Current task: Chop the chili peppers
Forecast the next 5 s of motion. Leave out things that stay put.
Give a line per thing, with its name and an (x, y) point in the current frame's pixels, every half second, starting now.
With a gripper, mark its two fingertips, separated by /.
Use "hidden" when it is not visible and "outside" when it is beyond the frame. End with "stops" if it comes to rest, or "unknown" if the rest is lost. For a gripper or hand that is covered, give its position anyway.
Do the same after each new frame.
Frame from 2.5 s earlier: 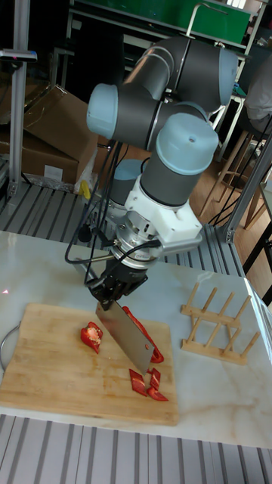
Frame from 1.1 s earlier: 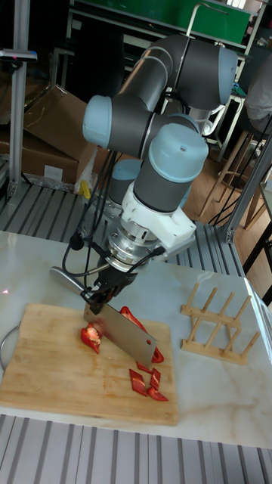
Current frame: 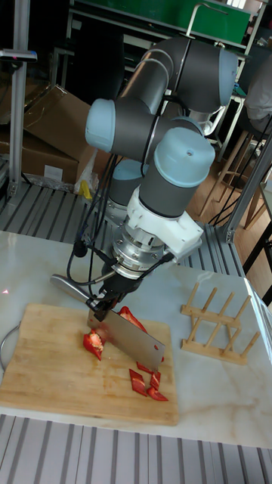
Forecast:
steel cleaver: (114, 329) (113, 329) (113, 329) (113, 329) (115, 327) (116, 327) (117, 328) (116, 331) (116, 333) (116, 335) (116, 336)
robot gripper: (100, 321)/(102, 319) (99, 322)/(101, 320) (98, 323)/(100, 321) (98, 323)/(100, 320) (99, 321)/(102, 319) (101, 320)/(103, 318) (102, 320)/(105, 318) (101, 323)/(104, 321) (101, 325)/(103, 323) (101, 327)/(103, 324) (101, 328)/(104, 326)

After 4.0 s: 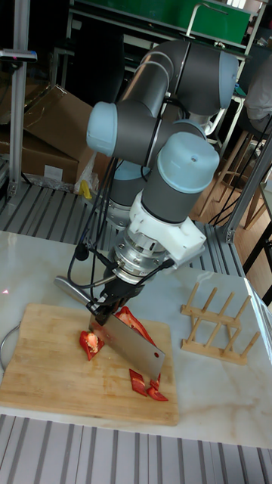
steel cleaver: (116, 333) (116, 335) (116, 336) (115, 337) (114, 338) (112, 338) (111, 339) (109, 342) (107, 345) (105, 348) (109, 349)
red pepper chunk with seeds: (92, 344) (92, 344) (92, 345) (91, 345) (90, 345) (89, 344) (87, 344) (86, 345) (84, 346) (82, 348) (85, 349)
robot gripper: (101, 325)/(103, 323) (101, 327)/(103, 324) (101, 328)/(104, 326) (100, 329)/(103, 327) (99, 329)/(101, 327) (98, 330)/(100, 327) (97, 329)/(99, 327) (95, 330)/(98, 329) (94, 332)/(97, 330) (92, 334)/(95, 332) (96, 333)/(99, 332)

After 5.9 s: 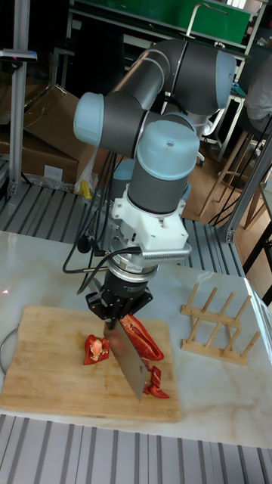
steel cleaver: (121, 347) (118, 349) (115, 351) (113, 353) (111, 356) (111, 356) (111, 357) (119, 356) (122, 354) (115, 351) (108, 349)
robot gripper: (110, 330)/(113, 329) (108, 331)/(112, 330) (107, 333)/(110, 332) (106, 336)/(109, 335) (105, 339)/(108, 338) (105, 339)/(108, 339) (105, 340)/(108, 340) (110, 339)/(113, 339) (111, 338)/(115, 337) (107, 335)/(111, 335) (104, 332)/(107, 333)

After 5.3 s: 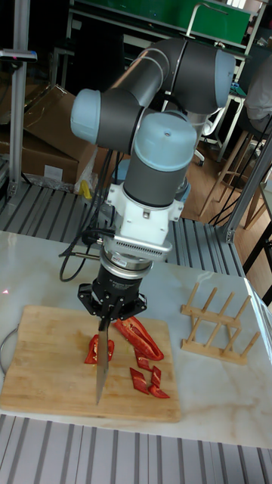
steel cleaver: (103, 347) (103, 345) (103, 343) (103, 341) (104, 339) (103, 339) (100, 341) (98, 344) (97, 345) (97, 347) (97, 348)
robot gripper: (101, 331)/(105, 331) (103, 330)/(107, 330) (104, 328)/(108, 329) (105, 326)/(109, 327) (105, 325)/(109, 326) (105, 325)/(109, 326) (103, 327)/(106, 328) (100, 330)/(104, 330) (100, 331)/(104, 332) (100, 333)/(104, 334) (100, 335)/(104, 336)

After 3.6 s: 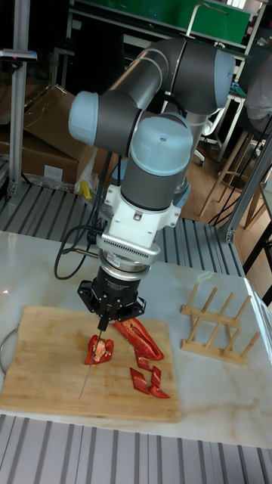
steel cleaver: (97, 344) (97, 346) (97, 347) (96, 349) (96, 348) (96, 348) (98, 349) (100, 349) (105, 351) (109, 352) (111, 353)
robot gripper: (100, 330)/(104, 331) (100, 332)/(104, 333) (100, 333)/(104, 334) (100, 335)/(104, 336) (99, 334)/(103, 335) (99, 334)/(103, 335) (100, 334)/(103, 335) (100, 334)/(104, 335) (102, 334)/(105, 334) (103, 334)/(107, 334) (104, 334)/(108, 334)

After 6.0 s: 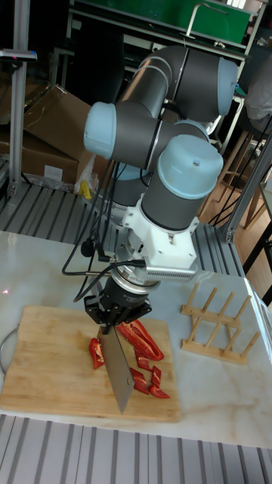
steel cleaver: (114, 353) (111, 349) (110, 350) (108, 352) (106, 355) (108, 354) (110, 354) (114, 355) (116, 357) (116, 361) (116, 363)
red pepper chunk with seeds: (102, 352) (102, 352) (102, 354) (102, 355) (102, 357) (104, 360) (106, 362) (109, 362) (111, 363) (112, 365) (113, 366)
robot gripper: (105, 334)/(108, 334) (103, 330)/(107, 330) (102, 332)/(105, 331) (101, 334)/(104, 334) (100, 336)/(103, 336) (101, 336)/(104, 335) (102, 335)/(106, 335) (107, 336)/(110, 336) (109, 338)/(112, 338) (109, 342)/(113, 341) (109, 344)/(113, 344)

